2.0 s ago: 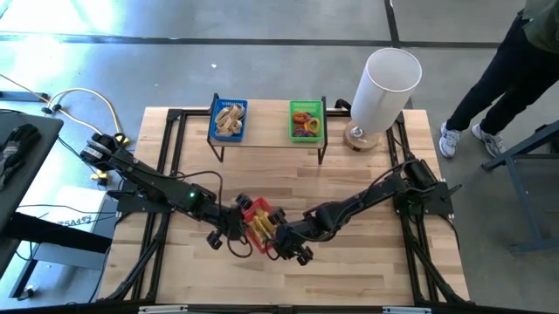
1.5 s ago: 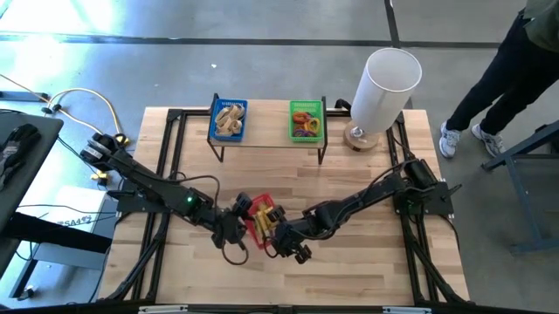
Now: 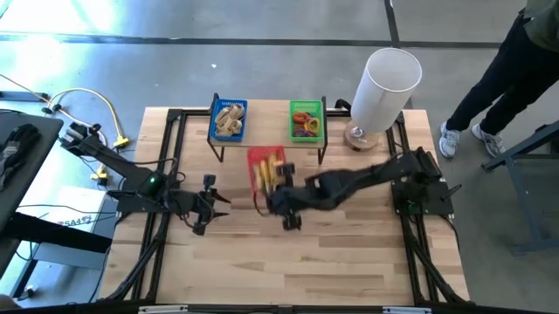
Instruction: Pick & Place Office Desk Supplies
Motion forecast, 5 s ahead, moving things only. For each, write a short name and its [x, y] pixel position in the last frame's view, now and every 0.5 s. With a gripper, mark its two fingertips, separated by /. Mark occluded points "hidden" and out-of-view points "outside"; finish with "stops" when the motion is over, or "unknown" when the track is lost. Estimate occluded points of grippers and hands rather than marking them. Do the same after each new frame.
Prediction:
red basket with glue tubes: [267, 171] [265, 128] [266, 122] stops
robot's left gripper: [231, 203]/[229, 213] [230, 209]/[227, 219] [230, 209]/[227, 219] [229, 210]/[227, 220] [229, 210]/[227, 220] [229, 210]/[226, 220] [229, 210]/[226, 220] [229, 210]/[227, 220] [230, 211]/[229, 218] [226, 202]/[225, 202] [212, 198]/[212, 199]
robot's right gripper: [272, 197]/[272, 197] [264, 155]/[264, 155] [264, 138]/[264, 138] [265, 139]/[265, 139] [267, 142]/[267, 142] [267, 143]/[267, 140] [266, 145]/[266, 136] [265, 143]/[266, 134] [301, 170]/[300, 168] [330, 193]/[330, 193] [353, 198]/[353, 198]

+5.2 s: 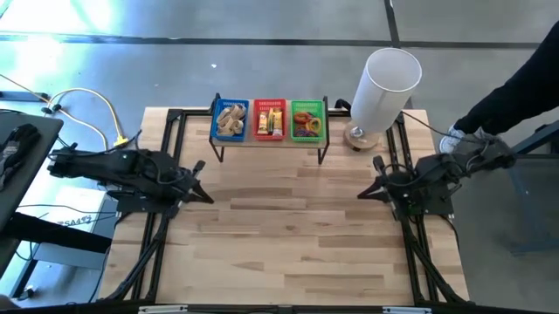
robot's left gripper: [213, 202]/[213, 202] [222, 207]/[222, 207] [219, 210]/[219, 210] [215, 211]/[215, 211] [214, 212]/[214, 212] [222, 196]/[222, 196] stops

